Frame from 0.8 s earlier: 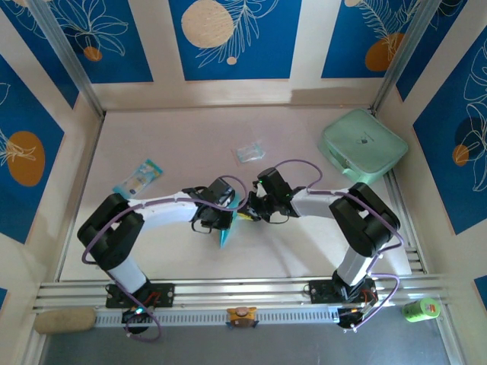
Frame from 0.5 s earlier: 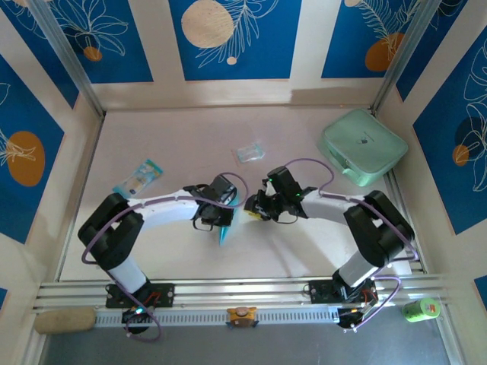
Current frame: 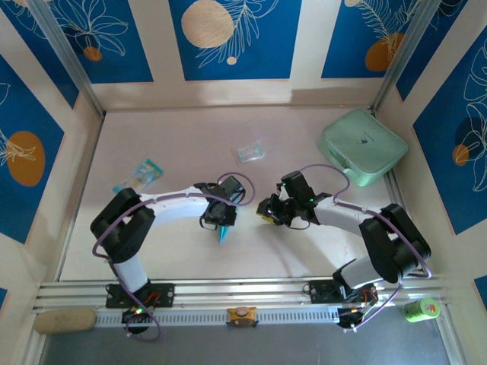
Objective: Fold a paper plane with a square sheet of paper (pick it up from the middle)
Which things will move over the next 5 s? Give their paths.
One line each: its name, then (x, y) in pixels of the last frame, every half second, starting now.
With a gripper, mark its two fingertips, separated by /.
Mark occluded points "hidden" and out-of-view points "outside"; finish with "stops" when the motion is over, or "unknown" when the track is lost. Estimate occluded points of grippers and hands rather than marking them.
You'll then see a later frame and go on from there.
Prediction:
robot's left gripper: (224, 220)/(226, 221) (224, 220)/(227, 221) (222, 220)/(230, 221) (222, 220)/(231, 220) (220, 219)/(230, 220) (217, 216)/(229, 216) (207, 197)/(220, 196) (154, 182)/(183, 181) (135, 182)/(163, 180) (138, 175)/(165, 174) (143, 174)/(170, 175)
robot's right gripper: (259, 212)/(264, 216) (259, 212)/(264, 216) (259, 212)/(264, 216) (259, 213)/(264, 217) (259, 213)/(265, 217) (261, 214)/(267, 218) (268, 202)/(276, 207) (299, 183)/(320, 182) (309, 176)/(328, 174) (308, 169)/(332, 167) (308, 169)/(333, 168)

